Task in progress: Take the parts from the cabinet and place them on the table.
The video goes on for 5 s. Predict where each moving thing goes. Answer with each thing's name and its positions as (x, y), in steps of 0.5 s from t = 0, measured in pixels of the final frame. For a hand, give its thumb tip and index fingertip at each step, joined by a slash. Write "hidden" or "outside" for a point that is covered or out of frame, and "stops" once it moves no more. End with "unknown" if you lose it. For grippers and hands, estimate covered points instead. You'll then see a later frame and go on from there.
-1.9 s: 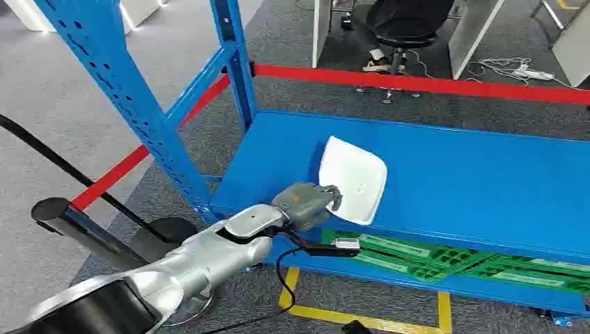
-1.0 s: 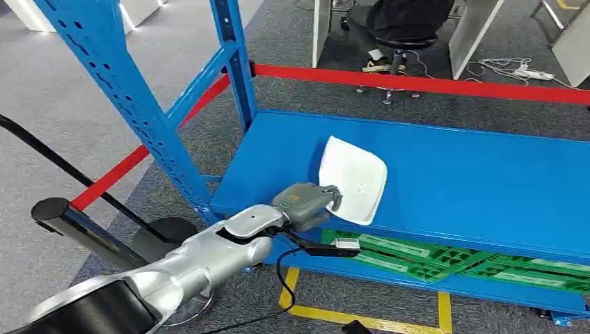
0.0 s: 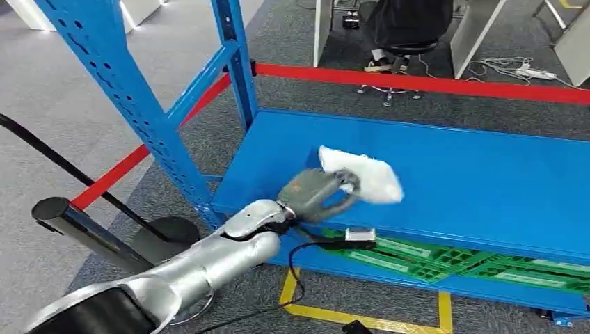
white plastic cover: (360, 175) (431, 83) (390, 56) (351, 64) (322, 70) (319, 72) (319, 77) (316, 80) (312, 80) stops
left robot hand: (357, 194)/(356, 184) (354, 113)/(360, 91) (343, 108)/(348, 87) (336, 105)/(334, 89) (329, 101)/(321, 88) (324, 101)/(314, 88) (312, 103)/(299, 89) (308, 106)/(294, 93) (304, 107)/(291, 93) stops

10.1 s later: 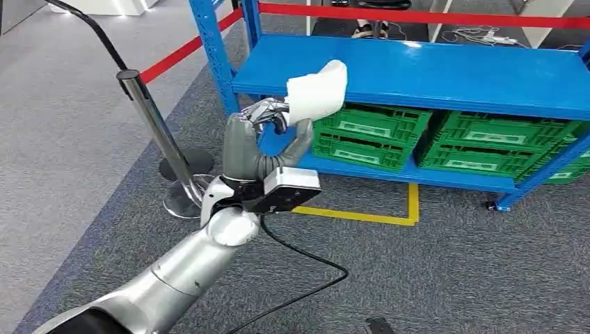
white plastic cover: (315, 92) (317, 92) (317, 93) (316, 93) (318, 93) (323, 89) (319, 85) (319, 86) (320, 87) (320, 87) (328, 86)
left robot hand: (306, 119)/(291, 107) (308, 119)/(293, 106) (308, 120)/(293, 108) (306, 119)/(292, 107) (309, 120)/(294, 108) (311, 114)/(295, 102) (306, 110)/(290, 97) (307, 111)/(291, 97) (307, 112)/(292, 98) (307, 111)/(292, 97) (314, 109)/(299, 96)

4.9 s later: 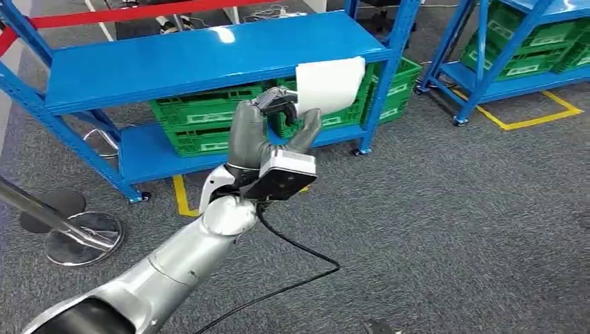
white plastic cover: (329, 86) (325, 89) (330, 90) (336, 90) (342, 88) (341, 87) (348, 86) (351, 84) (353, 83) (353, 82) (348, 81)
left robot hand: (314, 109)/(300, 96) (311, 112)/(297, 98) (315, 113)/(302, 98) (320, 113)/(308, 97) (325, 110)/(313, 95) (324, 109)/(312, 94) (331, 108)/(318, 92) (333, 106)/(321, 90) (334, 104)/(321, 88) (334, 102)/(321, 86) (329, 99)/(316, 84)

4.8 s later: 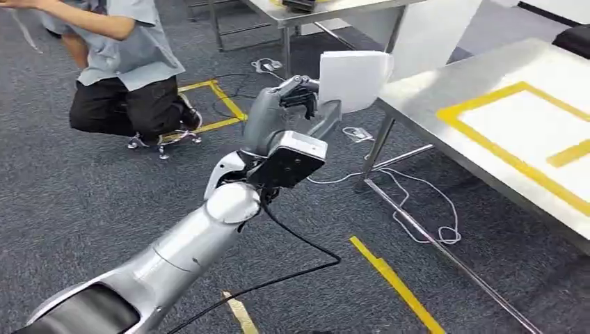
white plastic cover: (354, 81) (340, 80) (325, 78) (311, 77) (300, 81) (294, 81) (287, 80) (281, 79) (276, 77) (269, 77) (262, 75)
left robot hand: (335, 100)/(322, 84) (321, 98)/(307, 83) (308, 96)/(292, 83) (295, 94)/(277, 82) (286, 97)/(269, 85) (279, 97)/(261, 87) (273, 97)/(254, 87) (268, 96)/(250, 86) (264, 95)/(245, 85) (257, 96)/(238, 85) (251, 94)/(231, 84)

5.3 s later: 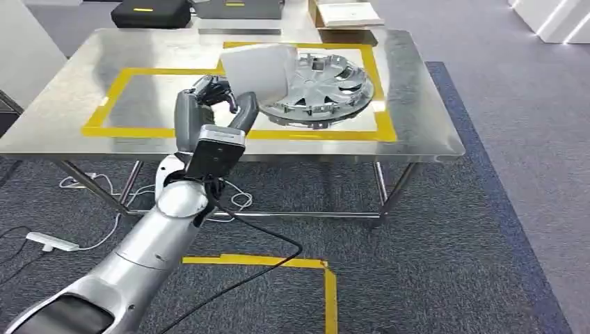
white plastic cover: (258, 74) (238, 73) (221, 73) (215, 75) (202, 75) (189, 78) (166, 88) (135, 115) (117, 136) (82, 162) (54, 170)
left robot hand: (248, 92)/(229, 83) (230, 91)/(209, 83) (215, 91)/(192, 83) (210, 91)/(186, 84) (198, 91)/(173, 86) (185, 93)/(159, 90) (165, 103)/(140, 101) (139, 129)/(115, 128) (121, 147)/(99, 146) (86, 171)/(65, 172) (62, 179)/(40, 181)

